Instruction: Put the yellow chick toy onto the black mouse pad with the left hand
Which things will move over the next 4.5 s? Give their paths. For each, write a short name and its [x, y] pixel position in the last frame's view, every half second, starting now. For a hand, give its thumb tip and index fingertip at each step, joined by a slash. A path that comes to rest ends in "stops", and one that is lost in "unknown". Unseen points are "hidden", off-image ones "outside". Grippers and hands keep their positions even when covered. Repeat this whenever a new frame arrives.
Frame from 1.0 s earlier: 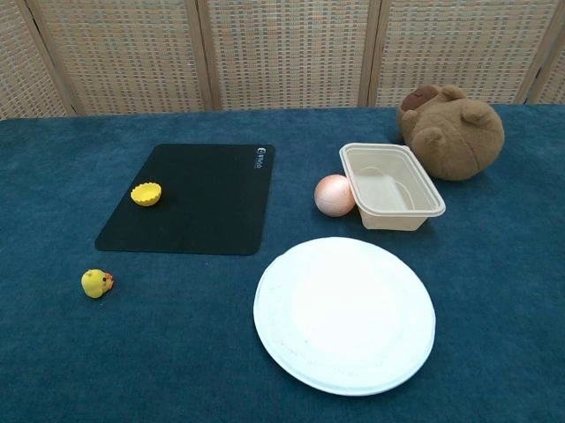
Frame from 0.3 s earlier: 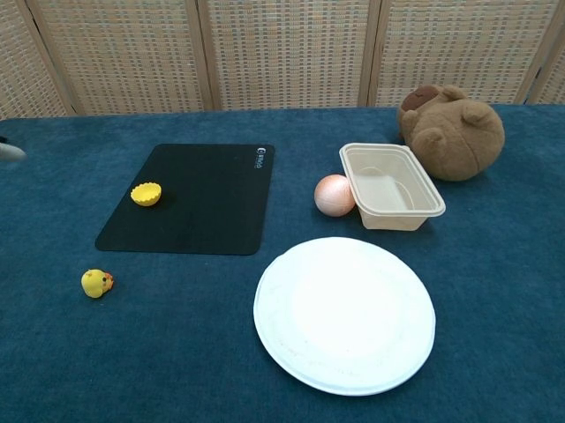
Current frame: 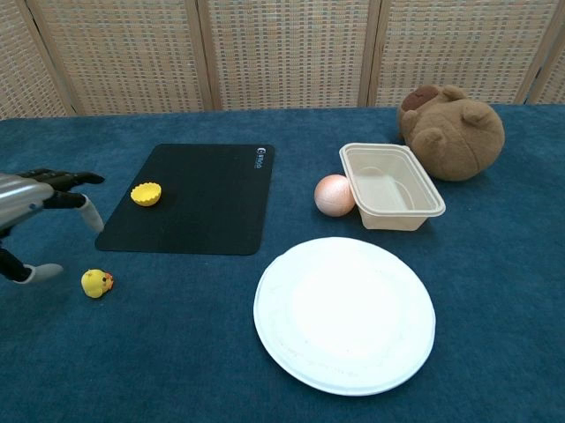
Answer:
yellow chick toy: [97, 283] [101, 280] [98, 282] [98, 282] [97, 282] [103, 201] [132, 174] [137, 178] [138, 183] [142, 188]
left robot hand: [61, 269]/[100, 230] [87, 277]/[116, 259] [74, 292]/[105, 262] [79, 294]/[108, 266] [82, 289]/[105, 269] [90, 206]/[108, 189] [121, 178]/[136, 164] [128, 180]/[140, 168] [126, 182]/[139, 169] outside

